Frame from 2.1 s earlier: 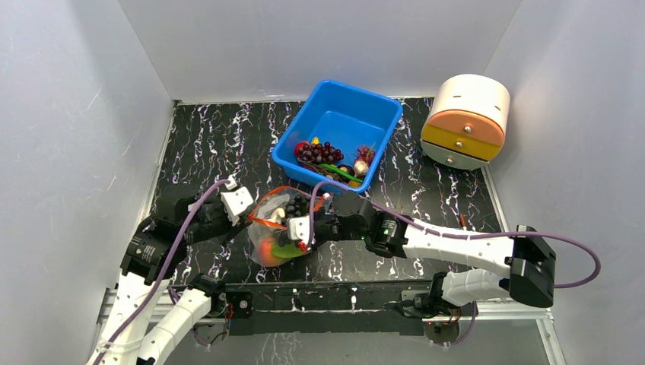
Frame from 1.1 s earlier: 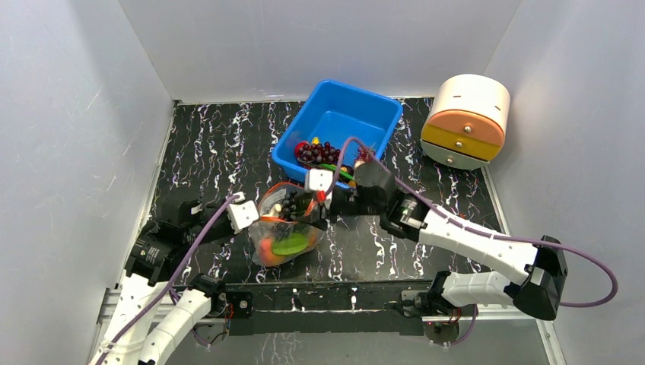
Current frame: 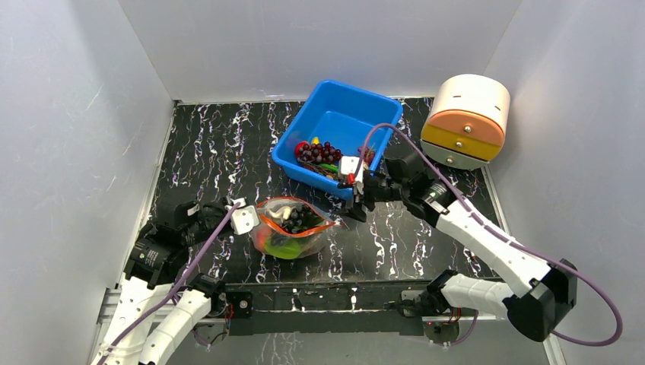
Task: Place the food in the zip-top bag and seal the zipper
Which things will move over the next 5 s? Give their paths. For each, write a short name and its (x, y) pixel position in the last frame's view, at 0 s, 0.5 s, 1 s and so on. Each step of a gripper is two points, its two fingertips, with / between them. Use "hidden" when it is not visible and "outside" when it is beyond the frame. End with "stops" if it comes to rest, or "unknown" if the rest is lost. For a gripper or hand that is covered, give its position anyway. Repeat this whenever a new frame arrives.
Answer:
robot's left gripper: (251, 208)/(251, 208) (250, 207)/(250, 207) (251, 206)/(251, 206) (251, 207)/(251, 207) (247, 205)/(247, 205) (238, 208)/(238, 208) (246, 198)/(253, 214) (279, 183)/(284, 199) (314, 187)/(316, 204) (330, 197)/(331, 211) (331, 204)/(331, 205)
robot's right gripper: (334, 212)/(336, 190) (340, 230)/(341, 208) (328, 224)/(328, 208) (326, 225)/(326, 211) (329, 215)/(329, 215) (332, 210)/(332, 210) (331, 214)/(331, 214) (329, 212)/(329, 212) stops

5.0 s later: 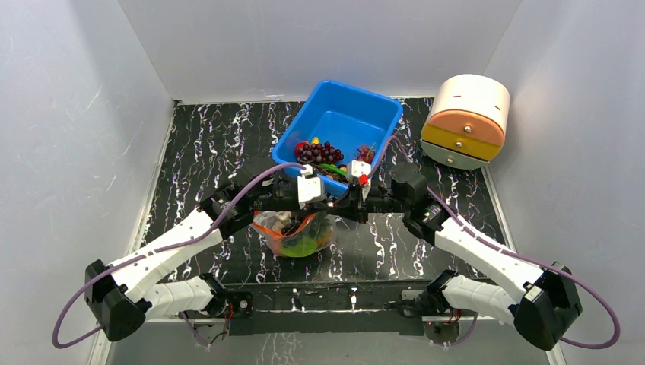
clear zip-top bag with food: (294, 226) (294, 228) (292, 229) (292, 230) (292, 230) (292, 231) (293, 235) (294, 239) stops
robot's left gripper: (331, 205)/(331, 206) (325, 207)/(325, 208) (319, 209)/(319, 210) (319, 210)/(319, 211) (321, 210)/(321, 211) (313, 210)/(313, 212) (294, 215)/(294, 216) stops
robot's right gripper: (326, 212)/(326, 212) (325, 213)/(325, 213) (327, 212)/(327, 212) (327, 220)/(327, 210) (323, 216)/(323, 211) (324, 210)/(324, 210) (330, 206)/(330, 206) (334, 214)/(336, 201) (314, 229)/(314, 215) (305, 222)/(305, 222) (310, 217)/(310, 217)

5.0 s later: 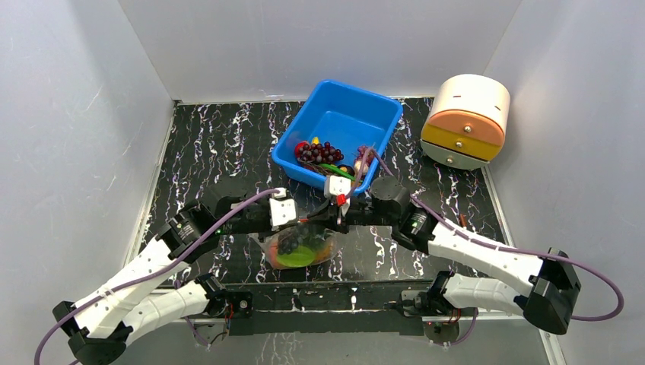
clear zip-top bag with food: (297, 240) (303, 239) (312, 235) (309, 232) (292, 226) (267, 214) (257, 203) (236, 195) (228, 196) stops
robot's left gripper: (297, 220)/(297, 221) (288, 221)/(288, 222) (273, 222)/(273, 223) (263, 217)/(263, 218) (239, 196)/(240, 197) (227, 180)/(228, 180) (192, 171)/(193, 171) (175, 170)/(184, 171) (159, 164)/(194, 164) (204, 152)/(236, 154) (242, 163)/(267, 169)
robot's right gripper: (306, 219)/(306, 219) (317, 216)/(317, 216) (335, 205)/(335, 205) (334, 208)/(337, 198) (336, 210)/(350, 180) (337, 207)/(353, 178) (339, 207)/(354, 178) (337, 210)/(352, 181) (340, 179)/(365, 167) (351, 157)/(381, 153) (351, 152)/(381, 151)

